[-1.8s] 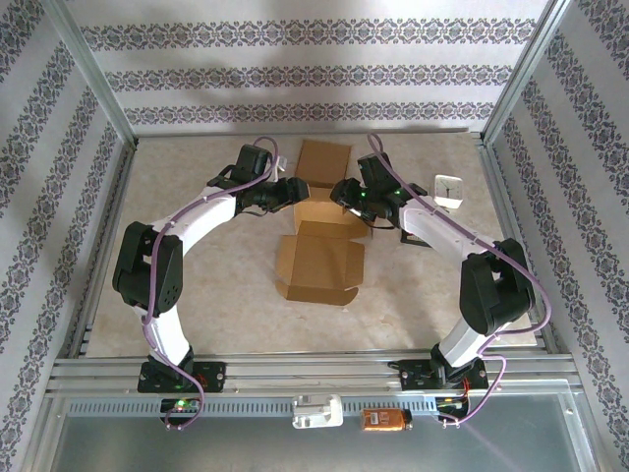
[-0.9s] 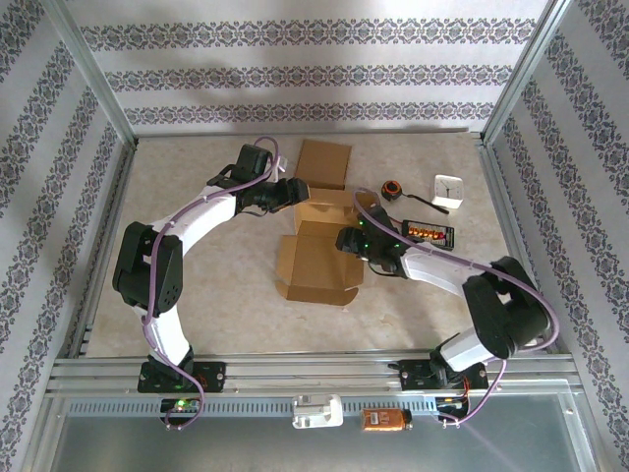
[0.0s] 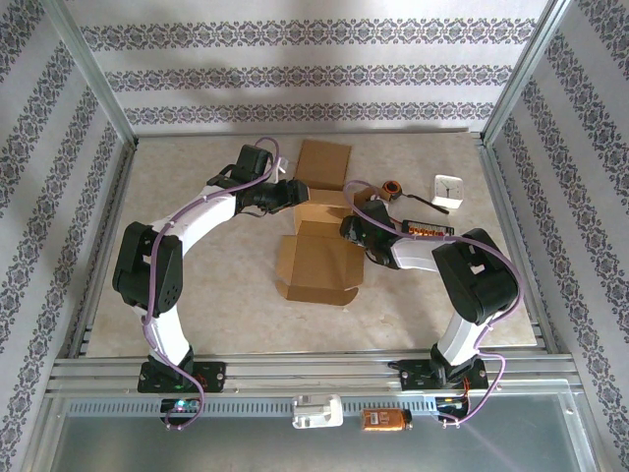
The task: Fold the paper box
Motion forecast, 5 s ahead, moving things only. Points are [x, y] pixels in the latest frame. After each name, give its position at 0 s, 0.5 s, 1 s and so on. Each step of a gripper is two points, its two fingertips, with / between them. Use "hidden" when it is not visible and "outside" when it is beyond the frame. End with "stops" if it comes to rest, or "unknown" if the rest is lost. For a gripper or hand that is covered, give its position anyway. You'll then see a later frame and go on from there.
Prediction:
robot's left gripper: [294, 204]/[308, 198] [293, 203]/[307, 198] [294, 202]/[308, 197] [290, 201]/[308, 194] [271, 182]/[292, 178] [300, 213]/[309, 215] [346, 270]/[346, 270] [355, 269]/[355, 269] [354, 267]/[354, 267] [345, 255]/[352, 258] [330, 264]/[333, 265]
robot's right gripper: [347, 225]/[361, 230] [329, 228]/[342, 231] [329, 230]/[348, 233] [360, 223]/[391, 221] [369, 223]/[386, 222] [374, 220]/[375, 220] [372, 219]/[374, 219] [366, 220]/[369, 220] [359, 223]/[363, 223] [361, 235]/[364, 236] [362, 235]/[363, 236]

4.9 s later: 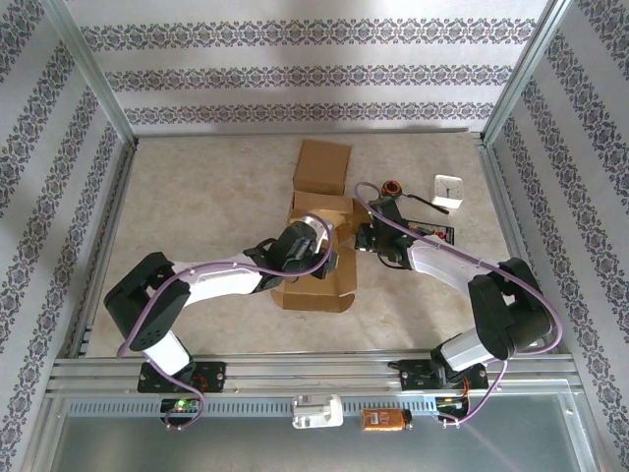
open cardboard box with flaps: [320, 251] [321, 251] [322, 252] [323, 251] [322, 251] [320, 255] [325, 261] [331, 265] [332, 263] [337, 259] [340, 257]
robot's left gripper: [331, 255]/[335, 257] [334, 271]/[335, 272] [334, 271]/[335, 271] [336, 267]/[339, 268] [326, 240]/[335, 243] [264, 192]/[278, 187] [285, 210]/[297, 200] [260, 219]/[275, 208] [273, 256]/[288, 244] [287, 243]/[300, 231] [286, 241]/[299, 230]
robot's right gripper: [362, 236]/[364, 236] [361, 234]/[361, 234] [355, 236]/[357, 236] [345, 242]/[348, 243] [346, 240]/[349, 241] [345, 240]/[348, 241] [343, 242]/[346, 243] [343, 242]/[347, 242] [344, 241]/[348, 242] [343, 242]/[347, 243] [340, 235]/[356, 237]

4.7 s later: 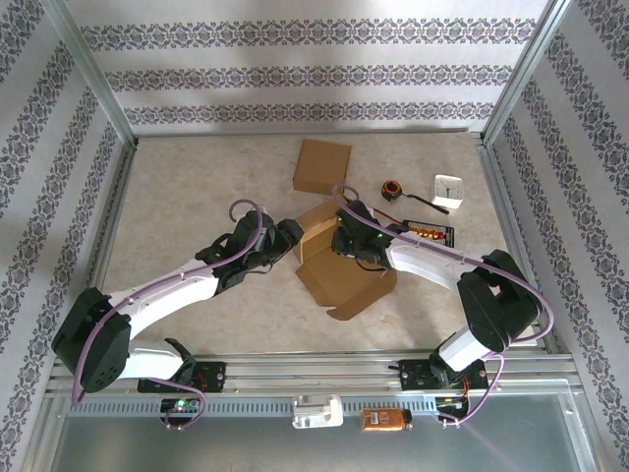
open cardboard box with flaps: [340, 258] [340, 257] [340, 256] [340, 256] [340, 256] [337, 256] [338, 252] [331, 259] [323, 268] [319, 266] [319, 262]
robot's left gripper: [287, 242]/[300, 230] [286, 240]/[300, 229] [285, 237]/[299, 227] [287, 233]/[304, 224] [288, 235]/[306, 227] [288, 237]/[306, 229] [289, 237]/[306, 229] [284, 225]/[301, 217] [256, 210]/[274, 198] [262, 230]/[277, 216] [274, 232]/[287, 219]
robot's right gripper: [338, 242]/[348, 244] [350, 223]/[373, 222] [375, 206]/[392, 195] [363, 212]/[371, 194] [351, 220]/[355, 202] [338, 225]/[340, 208] [329, 216]/[332, 206] [331, 208]/[331, 208] [331, 218]/[331, 218] stops

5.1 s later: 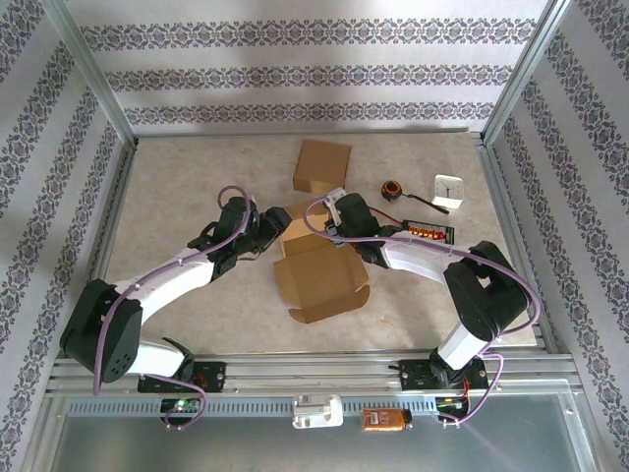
open cardboard box with flaps: [318, 261] [320, 256] [313, 248] [313, 245] [313, 244] [314, 243] [313, 242] [313, 240] [311, 238] [311, 238] [337, 213]
robot's left gripper: [277, 231]/[289, 219] [277, 231]/[289, 219] [277, 231]/[289, 219] [274, 229]/[286, 217] [259, 220]/[273, 209] [257, 221]/[273, 210] [257, 221]/[273, 210] [256, 221]/[272, 209] [254, 222]/[271, 211] [246, 205]/[268, 201] [232, 210]/[256, 206]
robot's right gripper: [331, 222]/[336, 220] [330, 216]/[330, 215] [327, 214]/[328, 214] [333, 221]/[335, 221] [328, 219]/[338, 215] [327, 203]/[338, 200] [327, 206]/[334, 204] [324, 214]/[333, 212] [329, 217]/[340, 215] [327, 211]/[341, 207] [333, 198]/[334, 196]

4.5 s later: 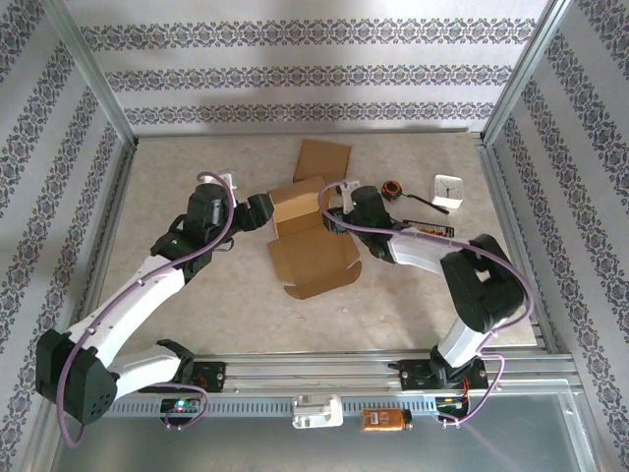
open cardboard box with flaps: [311, 238] [337, 213] [364, 188] [352, 214] [339, 241] [337, 246] [337, 246] [337, 246] [335, 245] [330, 245] [328, 242]
robot's left gripper: [246, 205]/[268, 200] [232, 210]/[256, 206] [213, 204]/[240, 202] [210, 212]/[238, 211] [235, 218]/[260, 214] [251, 204]/[274, 199] [258, 225]/[282, 216] [268, 235]/[290, 221] [282, 237]/[296, 226] [299, 220]/[299, 220] [303, 207]/[303, 207]
robot's right gripper: [327, 212]/[342, 208] [332, 198]/[334, 197] [318, 194]/[318, 193] [319, 274]/[303, 268] [318, 240]/[323, 208] [380, 191]/[415, 198] [360, 205]/[388, 209] [359, 220]/[374, 223] [361, 218]/[366, 219] [356, 217]/[363, 218] [371, 186]/[398, 180]

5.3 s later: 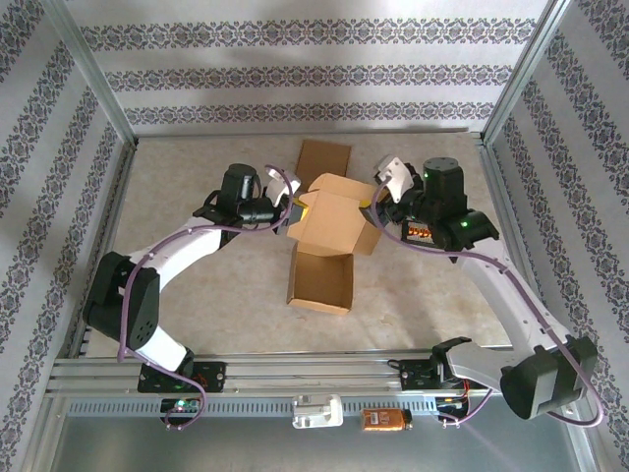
open cardboard box with flaps: [328, 242] [328, 247] [330, 237] [334, 245] [335, 243] [337, 241] [339, 241] [340, 240] [335, 230] stops
robot's left gripper: [307, 209]/[307, 209] [310, 214]/[310, 214] [294, 203]/[306, 217] [287, 214]/[301, 227] [300, 212]/[307, 219] [304, 215]/[304, 215] [304, 216]/[304, 216] [306, 214]/[306, 214] [306, 205]/[306, 205] stops
robot's right gripper: [362, 202]/[386, 177] [357, 208]/[362, 195] [355, 193]/[355, 192] [343, 203]/[343, 203] [345, 203]/[345, 201] [344, 211]/[356, 182] [372, 220]/[398, 209] [378, 217]/[386, 214] [371, 212]/[372, 212] [363, 204]/[364, 204] [360, 206]/[362, 206]

